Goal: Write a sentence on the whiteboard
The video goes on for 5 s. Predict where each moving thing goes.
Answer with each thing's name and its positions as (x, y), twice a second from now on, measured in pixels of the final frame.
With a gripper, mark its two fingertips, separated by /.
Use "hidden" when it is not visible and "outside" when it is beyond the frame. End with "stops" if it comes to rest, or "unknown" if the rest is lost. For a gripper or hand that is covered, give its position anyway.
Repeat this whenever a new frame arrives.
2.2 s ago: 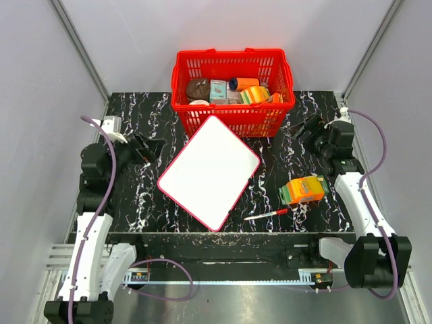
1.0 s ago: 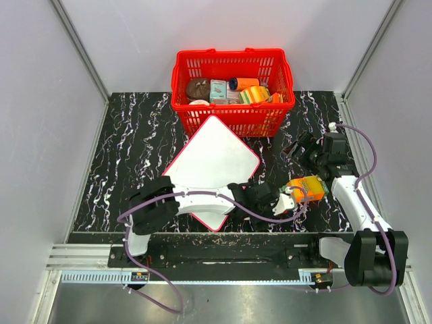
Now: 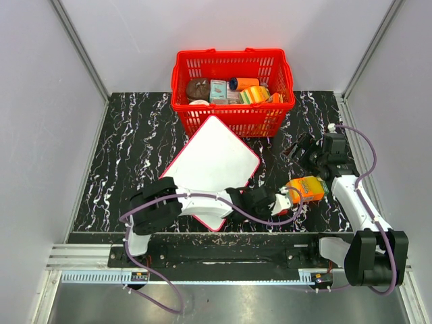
white marker with red cap: (266, 215) (263, 191) (232, 174) (215, 161) (211, 168) (214, 171) (215, 174) (216, 176) (217, 178) (218, 176) (232, 158)
robot's left gripper: (261, 216)/(262, 217) (263, 194)/(263, 194) (229, 177)/(229, 177) (212, 165)/(212, 165) (207, 172)/(208, 172) (212, 173)/(212, 174) (214, 174)/(214, 174) (213, 177)/(213, 177) (215, 179)/(215, 179) (206, 167)/(217, 183) (166, 156)/(189, 165)
robot's right gripper: (284, 152)/(300, 164) (284, 133)/(299, 144) (270, 127)/(280, 133) (236, 147)/(242, 147) (227, 156)/(230, 154) (222, 163)/(224, 161) (219, 169)/(221, 167) (219, 175)/(220, 173) (219, 176)/(219, 176) (219, 176)/(219, 175) (235, 155)/(236, 154)

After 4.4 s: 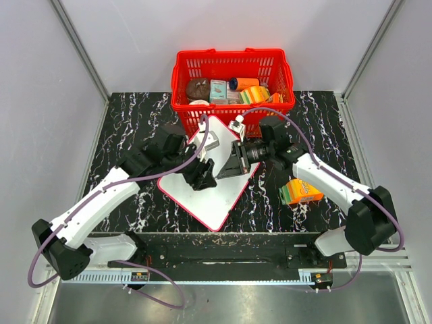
white marker with red cap: (217, 178) (230, 159) (247, 146) (246, 146) (245, 146) (245, 146) (245, 147) (245, 148) (245, 148) (247, 147) (249, 146)
robot's left gripper: (209, 171)/(217, 184) (174, 156)/(196, 167) (157, 177)/(180, 177) (161, 191)/(182, 186) (168, 195)/(186, 191) (180, 191)/(188, 190) (196, 182)/(196, 182) (191, 186)/(191, 186) (175, 193)/(187, 192) (153, 189)/(171, 182) (164, 172)/(164, 172)
robot's right gripper: (218, 176)/(219, 176) (230, 159)/(231, 158) (247, 145)/(249, 145) (245, 146)/(246, 145) (244, 145)/(246, 144) (243, 146)/(245, 145) (243, 147)/(245, 146) (244, 148)/(245, 147) (243, 148)/(245, 147) (243, 148)/(245, 147) (246, 146)/(248, 145)

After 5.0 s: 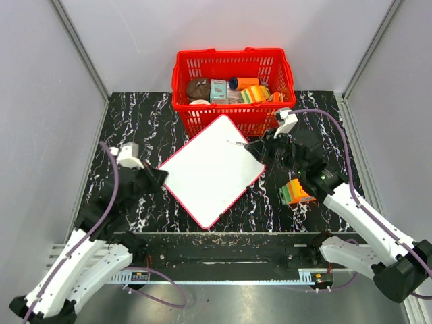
red-framed whiteboard: (212, 171) (212, 171) (211, 171) (209, 169) (208, 167) (207, 165) stops
white marker with red cap: (249, 146) (259, 144) (264, 144) (265, 144) (264, 145) (262, 145) (262, 145) (262, 145) (261, 147) (259, 149) (257, 150)
robot's left gripper: (167, 173)/(167, 173) (227, 206)/(227, 206) (236, 218)/(236, 218) (224, 220)/(224, 220) (209, 214)/(209, 214) (203, 207)/(203, 207) (208, 209)/(215, 211) (213, 206)/(233, 213) (194, 171)/(216, 174) (152, 166)/(171, 161) (147, 167)/(158, 157)
robot's right gripper: (247, 145)/(248, 145) (255, 143)/(257, 143) (259, 141)/(261, 141) (259, 142)/(261, 142) (259, 142)/(260, 142) (258, 143)/(260, 143) (258, 143)/(260, 143) (258, 143)/(260, 143) (257, 144)/(259, 144) (253, 147)/(255, 147) (252, 148)/(254, 147)

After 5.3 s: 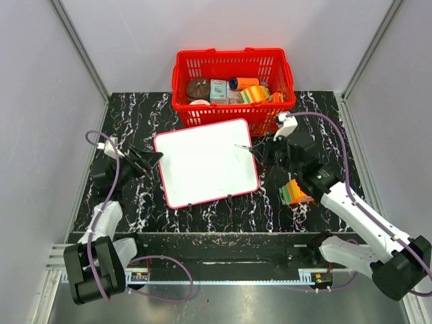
red-framed whiteboard: (207, 163) (207, 163) (209, 163) (216, 164) (229, 166) (238, 167) stops
white marker with red cap: (257, 150) (257, 149) (257, 149) (257, 149) (257, 150) (254, 152) (249, 154) (245, 156) (243, 156) (244, 154) (246, 153)
robot's left gripper: (151, 159)/(161, 153) (160, 155)/(169, 150) (170, 154)/(171, 153) (176, 157)/(177, 157) (193, 161)/(193, 162) (199, 160)/(200, 160) (196, 169)/(202, 172) (186, 165)/(198, 172) (180, 157)/(193, 162) stops
robot's right gripper: (251, 149)/(253, 148) (251, 148)/(253, 148) (252, 148)/(253, 148) (252, 148)/(253, 148) (252, 149)/(253, 148) (252, 149)/(253, 148) (247, 154)/(249, 153) (241, 155)/(243, 154) (240, 155)/(241, 154) (242, 154)/(244, 153) (245, 152)/(247, 151)

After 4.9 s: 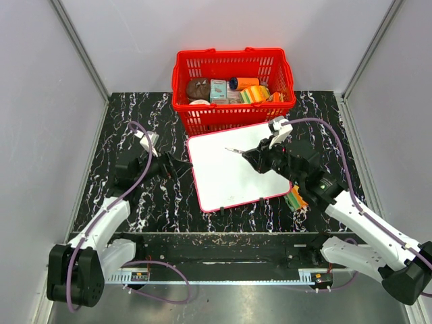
white marker with red cap: (246, 153) (244, 154) (241, 154) (242, 153) (240, 152) (235, 152) (231, 154) (226, 151) stops
robot's left gripper: (179, 160)/(192, 164) (181, 161)/(194, 163) (176, 155)/(190, 157) (174, 162)/(188, 164) (184, 163)/(195, 166) (193, 159)/(199, 162) (198, 160)/(200, 161) stops
robot's right gripper: (244, 153)/(246, 152) (247, 153)/(249, 152) (242, 149)/(244, 148) (236, 152)/(238, 151) (234, 150)/(236, 149) (228, 152)/(230, 150) (224, 153)/(226, 152) (220, 150)/(222, 149) stops

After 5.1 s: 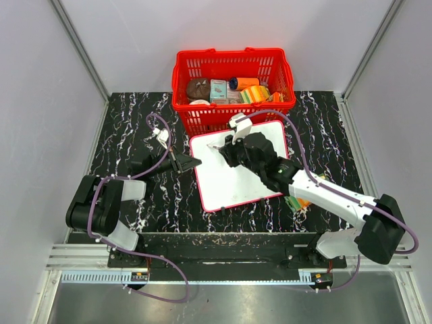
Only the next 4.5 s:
white marker with red cap: (229, 150) (230, 157) (230, 157) (230, 154) (230, 152) (230, 150) (231, 150) (233, 152) (234, 156) (233, 160)
robot's right gripper: (221, 149)/(223, 148) (222, 155)/(224, 154) (224, 157)/(225, 156) (223, 150)/(225, 149) (221, 148)/(223, 147) (222, 148)/(224, 147) (222, 148)/(224, 147) (225, 150)/(227, 149) (228, 154)/(229, 154) (225, 160)/(227, 159)

